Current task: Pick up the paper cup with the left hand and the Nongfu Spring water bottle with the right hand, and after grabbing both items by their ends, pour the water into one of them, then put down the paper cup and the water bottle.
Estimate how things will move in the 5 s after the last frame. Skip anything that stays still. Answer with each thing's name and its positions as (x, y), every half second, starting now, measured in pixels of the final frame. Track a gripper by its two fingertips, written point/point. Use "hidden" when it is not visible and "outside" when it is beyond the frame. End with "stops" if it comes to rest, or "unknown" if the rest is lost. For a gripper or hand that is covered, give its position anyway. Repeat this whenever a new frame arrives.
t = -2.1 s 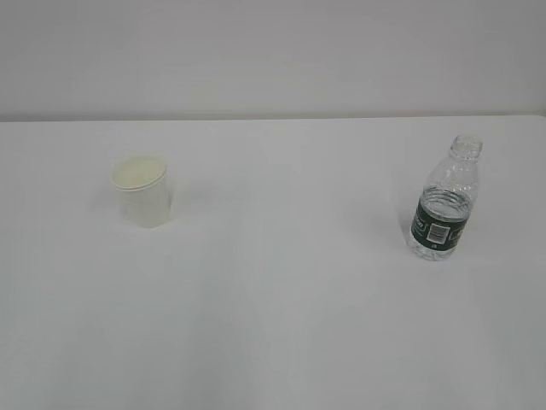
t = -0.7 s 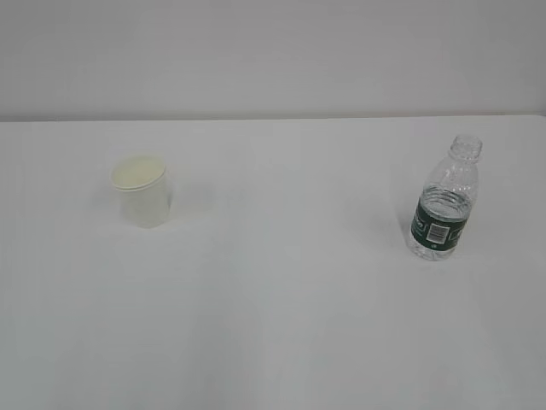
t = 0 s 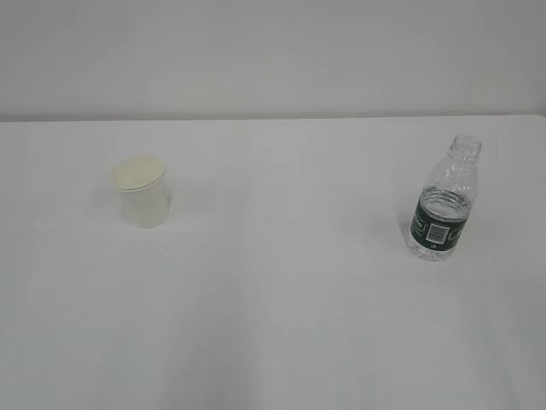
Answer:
robot's left gripper: outside outside outside outside outside (4, 126)/(40, 125) (25, 159)/(59, 160) (60, 193)/(91, 196) (72, 219)/(102, 223) (75, 219)/(105, 223) (79, 229)/(108, 234)
robot's right gripper: outside outside outside outside outside outside (504, 164)/outside (476, 176)/(523, 171) (469, 213)/(515, 209) (461, 246)/(509, 242) (444, 242)/(496, 239)

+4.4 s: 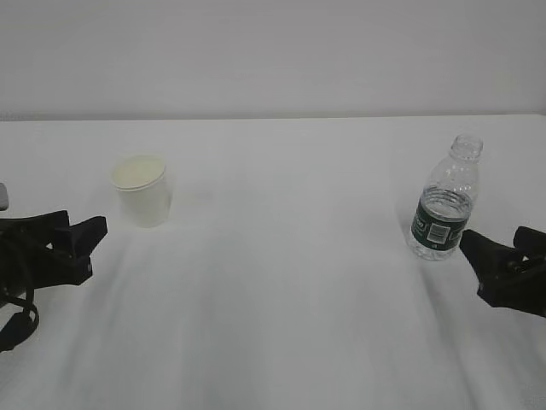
clear water bottle with green label: (445, 202) (445, 202) (445, 202) (446, 202) (446, 202) (447, 202) (450, 200) (447, 201) (448, 202) (463, 198) (471, 198)
robot's left gripper: (74, 219)/(104, 223) (77, 223)/(107, 228) (89, 231)/(117, 235) (88, 227)/(116, 231) (86, 227)/(114, 230) (86, 227)/(114, 230) (86, 227)/(114, 230) (87, 227)/(114, 230) (87, 227)/(114, 230) (88, 227)/(115, 230) (96, 220)/(126, 225)
robot's right gripper: (464, 240)/(510, 236) (448, 245)/(500, 241) (432, 240)/(481, 237) (421, 235)/(468, 232) (410, 224)/(455, 221) (409, 215)/(453, 212) (414, 215)/(446, 213) (412, 216)/(439, 213) (413, 221)/(441, 216) (424, 222)/(454, 215) (436, 218)/(467, 209)

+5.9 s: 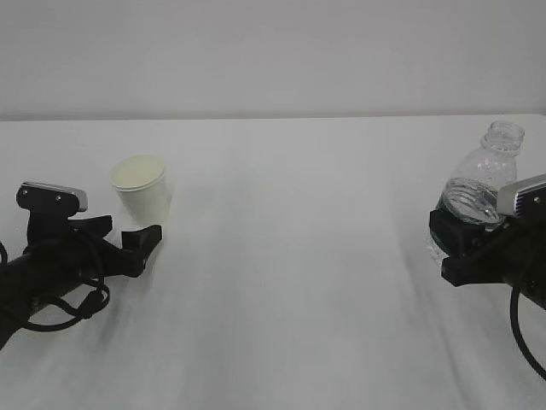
white paper cup: (142, 191) (142, 191) (142, 191) (141, 191) (141, 190) (152, 188) (175, 183) (204, 203) (262, 230) (276, 236) (282, 246)
clear water bottle with green label: (473, 198) (473, 198) (473, 198) (473, 198) (473, 198) (473, 198) (473, 198) (473, 198) (473, 202) (495, 194) (504, 187)
robot's left gripper: (117, 224)/(159, 231) (126, 199)/(167, 206) (129, 193)/(170, 198) (131, 188)/(171, 193) (135, 189)/(165, 192) (149, 191)/(176, 196) (172, 177)/(196, 187) (210, 192)/(227, 207) (270, 225)/(284, 246) (283, 230)/(297, 251) (289, 239)/(302, 261)
robot's right gripper: (433, 219)/(463, 210) (432, 219)/(463, 210) (432, 220)/(463, 210) (432, 220)/(463, 210) (432, 220)/(463, 210) (432, 220)/(463, 210) (432, 220)/(463, 210) (433, 220)/(463, 210) (432, 220)/(463, 211) (448, 214)/(481, 204) (453, 202)/(486, 192)

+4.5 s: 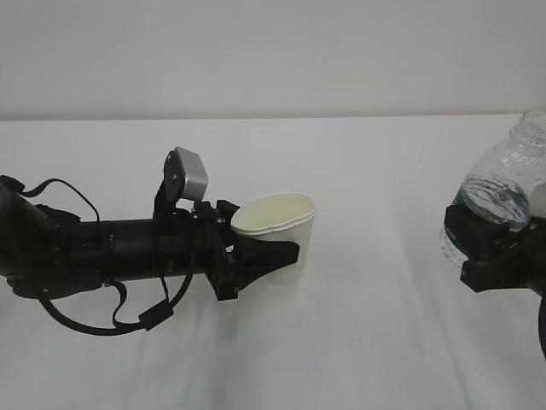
white paper cup: (276, 236) (282, 246) (311, 246) (336, 266) (358, 288) (361, 277) (363, 275) (367, 273) (380, 287) (387, 290) (388, 293)
clear water bottle with green label: (495, 194) (504, 187) (520, 185) (519, 188) (515, 194) (517, 200) (509, 190) (505, 193) (501, 195) (497, 200) (494, 207)
robot's left gripper: (283, 230)/(297, 251) (288, 238)/(301, 260) (318, 239)/(332, 263) (329, 244)/(341, 270) (362, 280)/(375, 313) (364, 268)/(379, 300) (365, 268)/(380, 299) (371, 265)/(386, 297) (389, 284)/(404, 319) stops
robot's right gripper: (448, 215)/(480, 205) (453, 202)/(486, 193) (469, 200)/(504, 189) (472, 220)/(506, 209) (473, 221)/(508, 209) (476, 229)/(510, 214) (474, 222)/(506, 202) (476, 225)/(506, 200) (478, 228)/(504, 198) (482, 231)/(500, 195) (484, 232)/(498, 194)

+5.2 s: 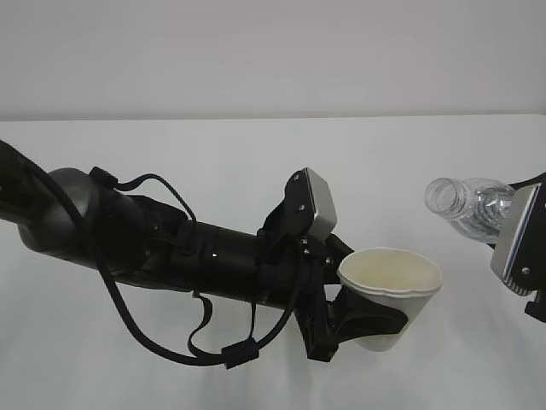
white paper cup: (388, 296) (391, 292) (391, 289) (394, 287) (401, 285) (405, 290) (408, 294) stops
robot's left gripper: (391, 287)/(405, 322) (395, 284)/(410, 319) (395, 284)/(410, 319) (395, 275)/(411, 308) (404, 277)/(421, 310) (413, 284)/(429, 318) (413, 285)/(429, 319) (413, 288)/(428, 323) stops
robot's right gripper: (485, 232)/(497, 194) (496, 228)/(509, 190) (498, 226)/(507, 187) (497, 219)/(505, 180) (498, 219)/(504, 180) (499, 218)/(503, 179) (499, 214)/(501, 175) (502, 207)/(504, 168) stops

